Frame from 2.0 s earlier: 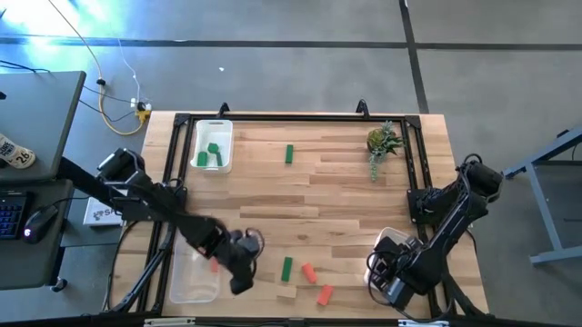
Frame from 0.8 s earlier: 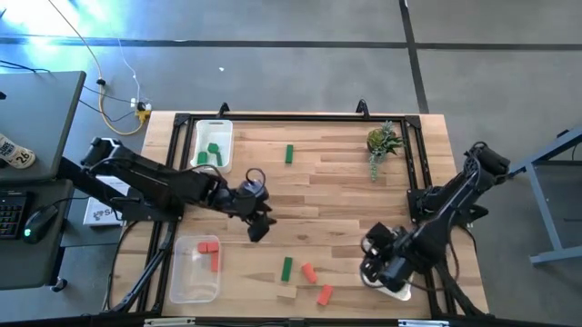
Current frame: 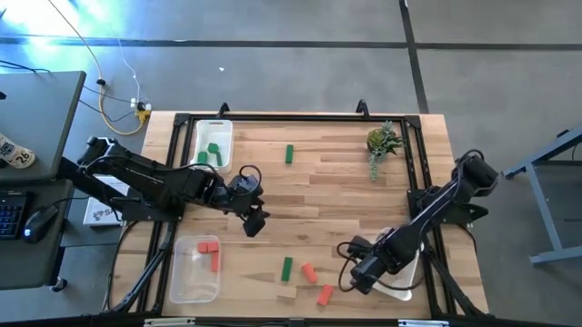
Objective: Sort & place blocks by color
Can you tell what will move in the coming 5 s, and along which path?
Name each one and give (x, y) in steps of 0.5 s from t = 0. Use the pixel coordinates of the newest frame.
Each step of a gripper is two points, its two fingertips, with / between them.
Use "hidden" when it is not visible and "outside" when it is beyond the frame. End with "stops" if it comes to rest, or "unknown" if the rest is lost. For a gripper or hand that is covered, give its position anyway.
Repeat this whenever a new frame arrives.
white plastic bin: (394, 264) (405, 267) (410, 268) stops
robot's left gripper: (264, 204)/(269, 214) (264, 204)/(269, 215) (264, 204)/(269, 215) (258, 209)/(262, 220) (250, 214)/(253, 226) (243, 204)/(244, 217) (243, 193)/(245, 206) (244, 190)/(246, 203) (244, 191)/(245, 204) (238, 196)/(241, 208) (231, 202)/(238, 211)
robot's right gripper: (362, 275)/(369, 265) (373, 280)/(381, 271) (375, 288)/(383, 279) (342, 281)/(347, 271) (309, 267)/(314, 259) (284, 252)/(288, 244) (274, 247)/(278, 237) (268, 256)/(274, 244) (280, 269)/(286, 257) (284, 270)/(289, 258) (289, 287)/(291, 269)

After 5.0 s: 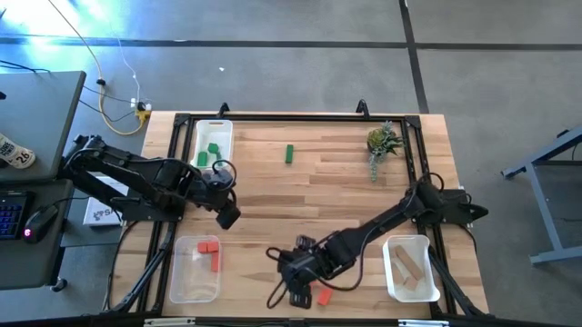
robot's left gripper: (231, 202)/(238, 211) (231, 203)/(238, 211) (231, 203)/(238, 211) (231, 203)/(238, 211) (230, 206)/(236, 216) (237, 192)/(242, 203) (245, 180)/(250, 192) (246, 173)/(251, 185) (247, 167)/(252, 179) (247, 163)/(252, 175) (248, 172)/(252, 184)
robot's right gripper: (289, 287)/(291, 269) (287, 300)/(287, 283) (292, 302)/(292, 286) (291, 299)/(292, 287) (294, 294)/(296, 288) (303, 294)/(306, 288) (311, 286)/(316, 282) (330, 277)/(336, 274) (342, 292)/(347, 289) (353, 302)/(359, 301) (346, 295)/(352, 294)

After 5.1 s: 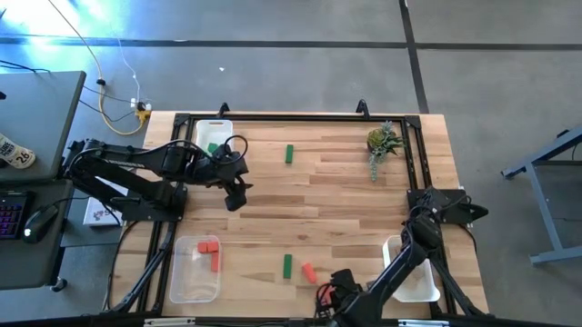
robot's left gripper: (248, 173)/(252, 185) (249, 172)/(252, 185) (248, 171)/(253, 183) (250, 159)/(257, 169) (253, 146)/(262, 154) (267, 149)/(276, 155) (279, 147)/(288, 151) (287, 147)/(297, 150) stops
robot's right gripper: (343, 292)/(349, 291) (349, 281)/(355, 280) (388, 260)/(395, 259) (405, 270)/(411, 269) (400, 267)/(416, 263) (390, 251)/(406, 248) (373, 235)/(389, 231) (370, 232)/(386, 228) stops

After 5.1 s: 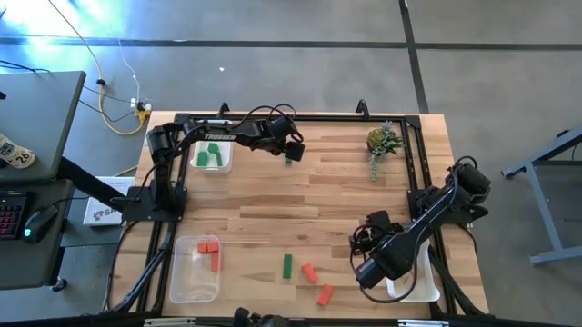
green block: (289, 153) (289, 153) (289, 153) (289, 153) hidden hidden hidden hidden (288, 151) (265, 147) (227, 141)
robot's left gripper: (282, 148)/(292, 151) (282, 149)/(292, 151) (281, 157)/(290, 158) (282, 158)/(291, 160) (281, 156)/(291, 159) (284, 154)/(294, 157) (283, 156)/(292, 159) (277, 153)/(282, 156) (281, 159)/(284, 162) (263, 142)/(266, 145) (222, 145)/(225, 148)
robot's right gripper: (369, 231)/(384, 228) (368, 232)/(384, 228) (364, 231)/(380, 228) (364, 232)/(379, 228) (363, 231)/(379, 227) (363, 231)/(378, 227) (363, 230)/(379, 227) (364, 230)/(380, 226) (365, 230)/(380, 226) (363, 229)/(378, 226) (353, 239)/(368, 235)

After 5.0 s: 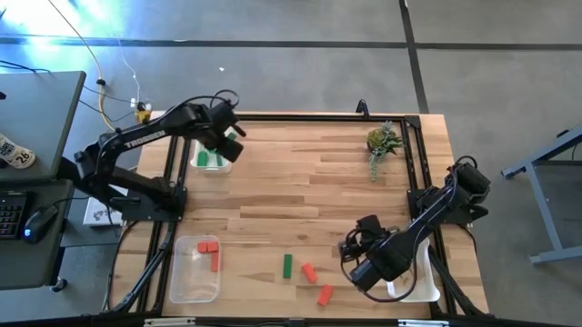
green block: (227, 141) (220, 149) (216, 152) stops
robot's left gripper: (222, 145)/(225, 148) (215, 153)/(219, 155) (207, 151)/(212, 153) (204, 149)/(214, 153) (212, 139)/(222, 143) (226, 137)/(234, 142) (219, 140)/(226, 146) (213, 139)/(220, 145) stops
robot's right gripper: (353, 239)/(368, 235) (329, 252)/(343, 246) (319, 269)/(330, 260) (312, 273)/(323, 264) (301, 274)/(311, 266) (292, 262)/(303, 253) (284, 264)/(295, 255) (285, 267)/(298, 258) (300, 273)/(314, 265) (307, 282)/(320, 275) (308, 281)/(313, 277)

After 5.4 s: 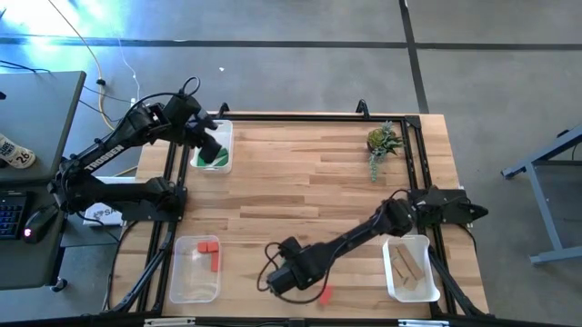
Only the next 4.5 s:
red block: hidden hidden hidden (242, 193) (238, 191) (233, 190) (227, 194) (220, 197) (207, 226) (197, 250)
robot's left gripper: (214, 140)/(221, 147) (225, 161)/(226, 168) (229, 170)/(228, 176) (235, 177)/(234, 183) (236, 180)/(236, 187) (236, 182)/(236, 187) (236, 183)/(236, 186) (220, 191)/(221, 195) (200, 219)/(201, 224) (194, 246)/(195, 251)
robot's right gripper: (294, 267)/(299, 264) (272, 238)/(276, 234) (249, 218)/(252, 213) (244, 206)/(247, 200) (240, 200)/(243, 195) (237, 198)/(240, 193) (237, 196)/(240, 190) (244, 207)/(252, 194) (261, 223)/(268, 209) (276, 248)/(281, 233)

